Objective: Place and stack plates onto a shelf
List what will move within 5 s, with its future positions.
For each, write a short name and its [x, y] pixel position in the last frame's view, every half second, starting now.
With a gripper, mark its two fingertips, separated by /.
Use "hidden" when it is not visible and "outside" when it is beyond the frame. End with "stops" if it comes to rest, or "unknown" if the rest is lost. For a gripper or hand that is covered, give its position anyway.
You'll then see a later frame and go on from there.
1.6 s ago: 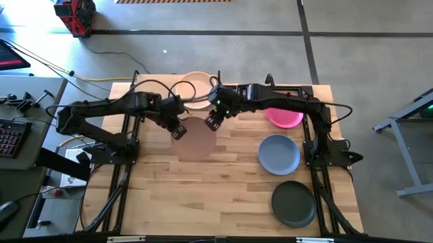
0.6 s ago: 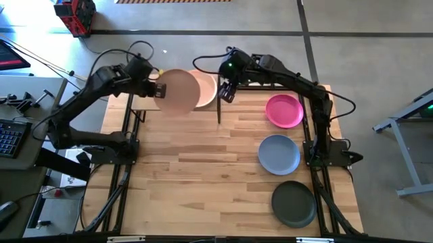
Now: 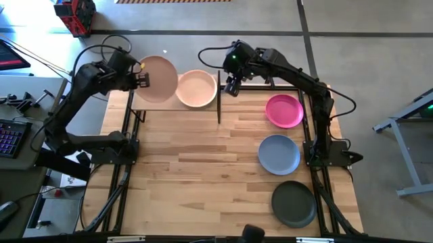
pale pink plate: [156, 79] [156, 80] [156, 81] [156, 84] [156, 88] stops
robot's left gripper: [134, 83]/[135, 83] [131, 82]/[131, 82] [136, 86]/[136, 86] [135, 90]/[135, 90] [133, 90]/[136, 90] [138, 92]/[140, 92] [147, 93]/[149, 94] [163, 97]/[165, 99] [169, 105]/[171, 107] [172, 107]/[174, 109] [175, 106]/[176, 108]
robot's right gripper: [227, 81]/[231, 73] [227, 81]/[230, 74] [227, 81]/[230, 74] [229, 83]/[232, 75] [229, 83]/[232, 76] [237, 91]/[240, 84] [245, 107]/[249, 101] [259, 123]/[263, 117] [268, 128]/[273, 122] [274, 129]/[279, 124] [274, 129]/[277, 126]

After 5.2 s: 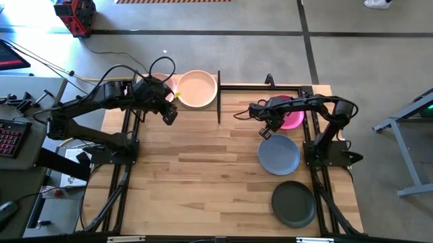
magenta plate: [285, 112] [281, 108] [275, 101] [255, 81] [236, 67] [222, 74] [215, 79] stops
robot's left gripper: [175, 106]/[176, 108] [174, 104]/[176, 105] [173, 100]/[174, 101] [177, 87]/[179, 88] [177, 85]/[179, 86] [178, 83]/[182, 83] [188, 75]/[191, 74] [191, 78]/[195, 78] stops
robot's right gripper: [276, 128]/[277, 128] [274, 123]/[274, 123] [266, 112]/[266, 112] [257, 90]/[257, 90] [239, 89]/[239, 89] [230, 94]/[230, 94] [229, 97]/[229, 97] stops

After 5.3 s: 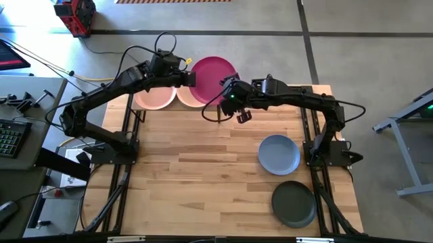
magenta plate: [213, 80] [202, 83] [179, 82] [157, 81] [152, 86] [154, 86] [155, 86] [156, 86] stops
robot's left gripper: [194, 79]/[194, 79] [184, 80]/[184, 80] [156, 78]/[156, 78] [133, 83]/[133, 83] [131, 87]/[131, 87] [134, 86]/[134, 86] [135, 87]/[137, 87] [137, 91]/[141, 90] [136, 94]/[141, 93] [140, 94]/[144, 94] [139, 97]/[144, 96]
robot's right gripper: [228, 98]/[227, 95] [232, 94]/[230, 88] stops

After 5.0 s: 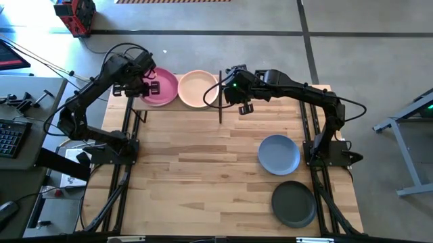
robot's left gripper: [139, 97]/[144, 96] [138, 96]/[143, 96] [140, 98]/[145, 98] [140, 97]/[145, 96] [142, 96]/[147, 94] [146, 95]/[150, 92] [147, 95]/[152, 92] [152, 90]/[157, 89] [155, 97]/[159, 96] [151, 105]/[155, 104] [152, 101]/[156, 101]
robot's right gripper: [234, 93]/[233, 87] [234, 93]/[232, 86] [234, 93]/[232, 87] [234, 93]/[233, 86] [232, 95]/[231, 88] [232, 95]/[231, 88] [232, 95]/[231, 88] [231, 98]/[231, 91] [233, 100]/[234, 93] [234, 100]/[235, 94] [235, 108]/[237, 102]

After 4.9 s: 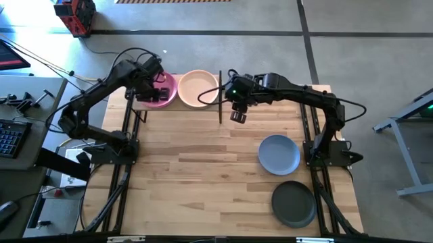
blue plate: [279, 155] [279, 155] [279, 155] [279, 155] [279, 155] [279, 155] [270, 154] [254, 152] [240, 142] [225, 132] [210, 122]
robot's left gripper: [151, 102]/[156, 102] [150, 98]/[153, 99] [150, 108]/[152, 109] [152, 115]/[154, 117] [154, 117]/[156, 119] [158, 118]/[160, 120] [160, 118]/[162, 120] [159, 123]/[160, 126] [163, 122]/[165, 124] stops
robot's right gripper: [233, 104]/[235, 98] [244, 128]/[247, 123] [249, 155]/[253, 151] [257, 164]/[262, 160] [259, 166]/[264, 163] [261, 165]/[263, 164] [262, 166]/[262, 166] [245, 161]/[245, 161] [228, 157]/[228, 157] [220, 145]/[220, 145] [224, 141]/[224, 141]

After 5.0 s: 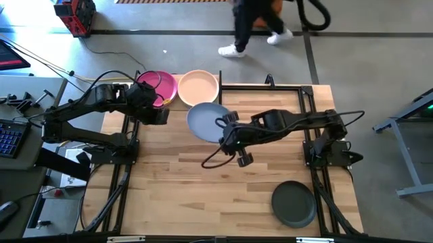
blue plate: [210, 122] [210, 132] [212, 132] [214, 130] [213, 128] [211, 127] [206, 127] [196, 119] [178, 99] [160, 85] [152, 83]
robot's left gripper: [163, 123]/[166, 123] [179, 123]/[182, 123] [188, 129]/[191, 129] [189, 131]/[191, 131] [189, 131]/[191, 131] [190, 129]/[191, 129] [188, 128]/[188, 128] [177, 120]/[177, 120] [159, 103]/[159, 103] [140, 97]/[140, 97] [132, 95]/[132, 95]
robot's right gripper: [224, 141]/[224, 141] [225, 149]/[225, 149] [226, 149]/[226, 149] [228, 146]/[228, 146] [226, 146]/[226, 146] [225, 146]/[225, 146] [227, 146]/[225, 141] [229, 141]/[227, 133] stops

